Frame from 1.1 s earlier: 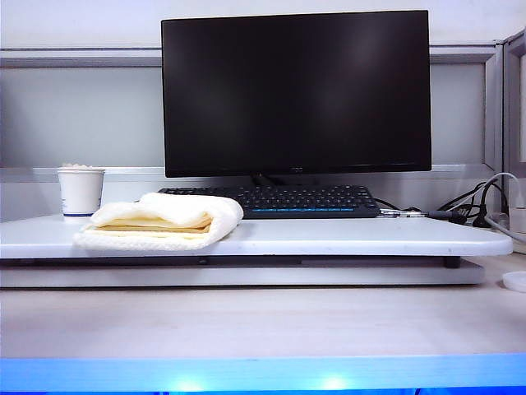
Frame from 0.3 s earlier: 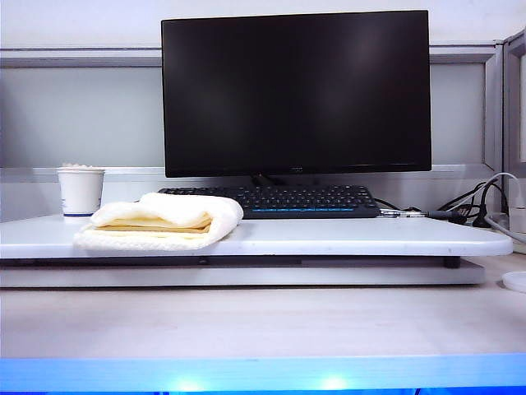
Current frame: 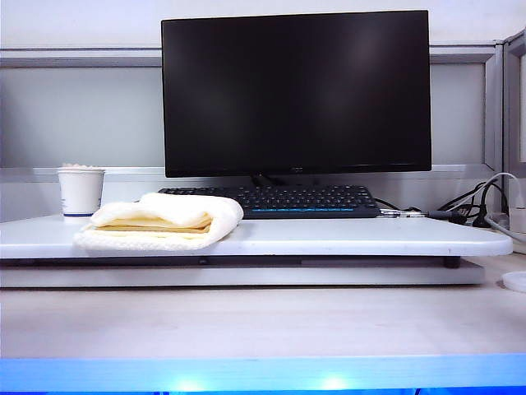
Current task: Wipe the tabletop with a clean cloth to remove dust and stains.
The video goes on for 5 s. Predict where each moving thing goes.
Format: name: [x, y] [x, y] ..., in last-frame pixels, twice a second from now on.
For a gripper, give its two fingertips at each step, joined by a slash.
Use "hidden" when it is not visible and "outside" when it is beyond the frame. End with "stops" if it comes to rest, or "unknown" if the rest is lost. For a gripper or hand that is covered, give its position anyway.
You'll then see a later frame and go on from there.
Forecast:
folded pale yellow cloth: [161, 223] [161, 223] [161, 223] [161, 223] [161, 223] [160, 222] [157, 222] [157, 221] [229, 220] [337, 217] [223, 220]
robot's right gripper: outside outside outside outside [252, 64]/[294, 120] [209, 133]/[251, 178] [178, 191]/[222, 229] [214, 229]/[216, 231] [297, 231]/[300, 233] [394, 231]/[397, 232] [250, 231]/[252, 232]

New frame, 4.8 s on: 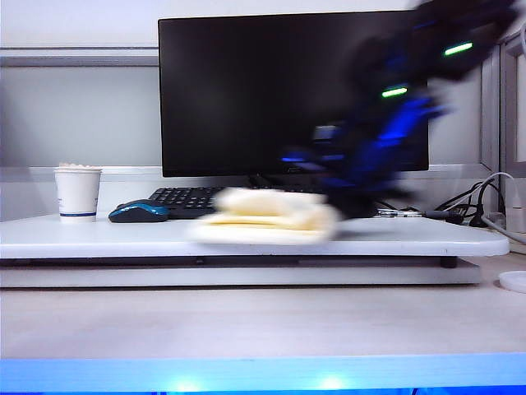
folded pale yellow cloth: [265, 217] [141, 224] [226, 224] [321, 220] [282, 222] [193, 223] [175, 224] stops
robot's right gripper: [307, 230]/[310, 231] [187, 231]/[190, 233] [287, 232]/[290, 234] [438, 230]/[442, 232] [311, 228]/[314, 229] [229, 226]/[232, 228] [212, 174]/[254, 196] [273, 26]/[315, 48] outside outside outside

